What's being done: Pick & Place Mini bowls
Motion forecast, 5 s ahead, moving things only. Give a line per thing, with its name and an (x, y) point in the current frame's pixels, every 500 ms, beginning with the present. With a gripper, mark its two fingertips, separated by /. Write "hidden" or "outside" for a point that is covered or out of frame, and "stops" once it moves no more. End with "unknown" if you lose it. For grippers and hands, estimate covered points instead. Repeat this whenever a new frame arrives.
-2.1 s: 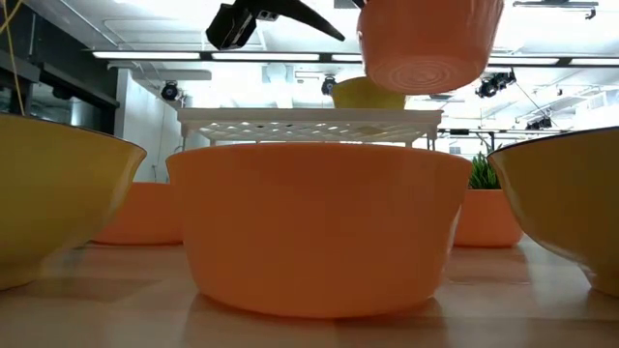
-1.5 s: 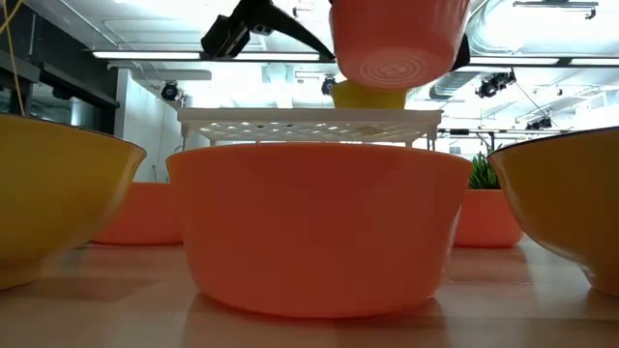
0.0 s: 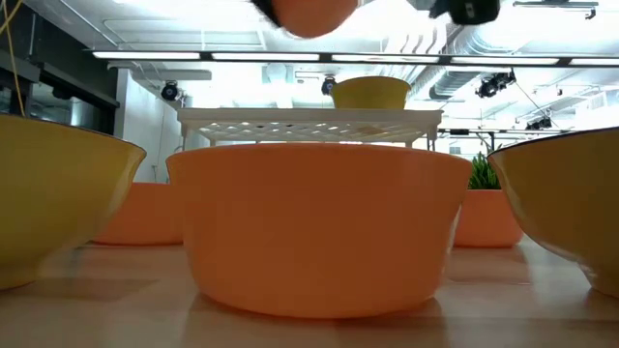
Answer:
orange plastic bowl: (312, 0) (282, 54) (262, 86) (259, 90) (259, 97) (267, 100) stops
robot's left gripper: (270, 29)/(270, 29) (241, 81)/(241, 81) (235, 104)/(235, 104) (235, 112)/(235, 112) (234, 111)/(232, 110) (238, 88)/(228, 86) (242, 69)/(233, 68) (253, 43)/(245, 41) (248, 16)/(240, 15) outside outside
robot's right gripper: outside/(432, 18) outside/(467, 10) outside/(467, 9) outside/(466, 9) outside/(466, 9) outside/(466, 9) outside/(468, 10) outside/(475, 11) outside/(480, 13) (507, 83)/(522, 95) (511, 172)/(534, 184)

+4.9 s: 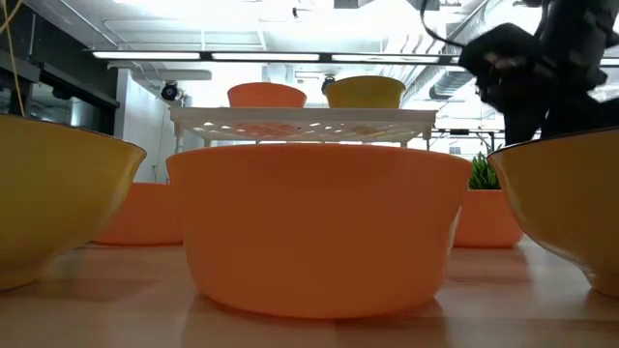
orange plastic bowl: (472, 217) (472, 217) (477, 216) (490, 211) (486, 167) (513, 71) (448, 0) (404, 0) (403, 20) (408, 21) (401, 41)
robot's left gripper: outside outside outside outside outside outside outside outside outside outside/(342, 6) outside/(345, 7)
robot's right gripper: (510, 161)/(532, 173) (500, 192)/(523, 205) (497, 208)/(517, 217) (519, 216)/(520, 216) (527, 188)/(527, 188) (541, 119)/(541, 119) (471, 5)/(471, 5) outside (424, 35)/(424, 35) (426, 44)/(426, 44) (420, 64)/(420, 64)

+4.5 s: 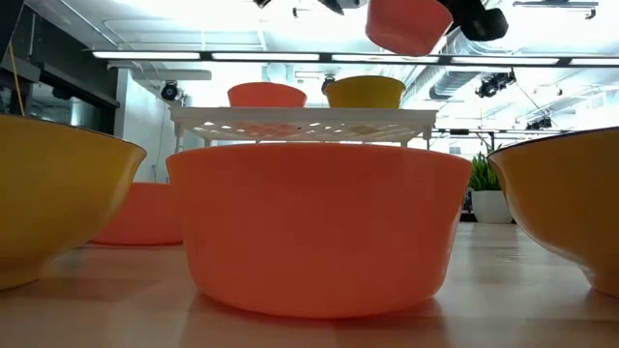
orange plastic bowl: (408, 21) (400, 43) (390, 36) (386, 32) (390, 31) (384, 37) (379, 32) (379, 21) (354, 6) (298, 14) (282, 30)
robot's left gripper: outside/(343, 5) outside/(344, 7) outside/(342, 9) (350, 2)/(339, 12) outside/(342, 8) (352, 19)/(339, 29) (339, 26)/(338, 27) (338, 27)/(338, 27) (315, 15)/(314, 15) (256, 17)/(256, 17) (252, 34)/(252, 34)
robot's right gripper: (426, 45)/(426, 45) (419, 65)/(419, 65) (410, 59)/(410, 59) (405, 55)/(405, 55) (405, 55)/(405, 55) (396, 45)/(396, 45) (398, 41)/(398, 41) (390, 19)/(396, 36) outside/(428, 7) outside/(470, 8) outside

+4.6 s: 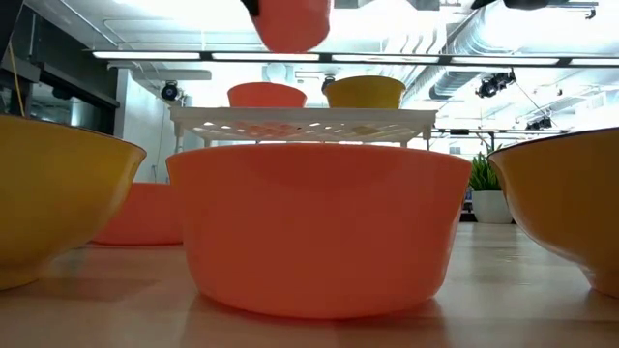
orange plastic bowl: (290, 15) (281, 32) (272, 49) (264, 64) (267, 69) (269, 74) (269, 77) (270, 85) (272, 88) stops
robot's left gripper: (256, 18)/(256, 18) (250, 42)/(250, 42) (240, 61)/(240, 61) (241, 64)/(241, 64) (243, 67)/(243, 67) (244, 74)/(244, 74) (244, 73)/(242, 73) (251, 75)/(240, 74) (254, 75)/(239, 75) (267, 49)/(256, 48) (258, 22)/(252, 21)
robot's right gripper: outside/(471, 7) outside outside outside/(489, 4) stops

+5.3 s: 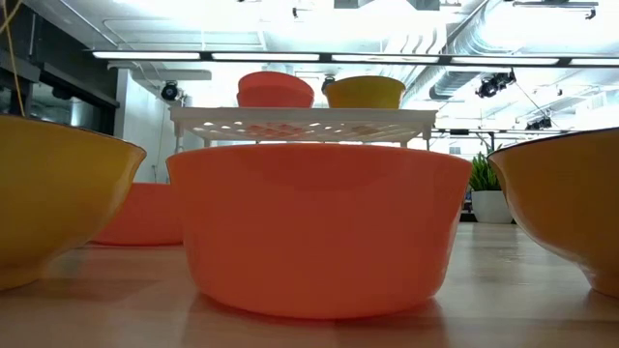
yellow bowl with dark rim: (617, 206) (617, 206) (617, 206) (617, 206) (617, 206) (617, 206) (617, 206) (617, 206) (617, 206) (617, 211) (617, 139)
robot's left gripper: (241, 2)/outside (195, 9)/(187, 2) outside outside outside stops

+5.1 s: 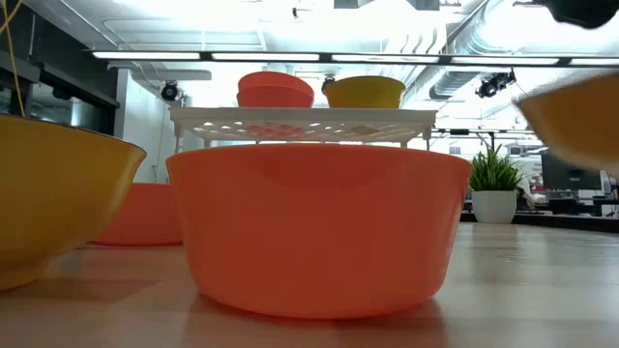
yellow bowl with dark rim: (617, 121) (588, 46) (546, 31) (484, 17) (418, 8) (385, 21) (363, 53) (365, 73) (360, 88) stops
robot's right gripper: outside outside outside (542, 23)/(542, 23) (453, 15)/(453, 15) (409, 32)/(409, 32) (388, 65)/(388, 65) (392, 81)/(392, 81) (389, 92)/(389, 92) (386, 85)/(394, 90) (402, 35)/(413, 44)

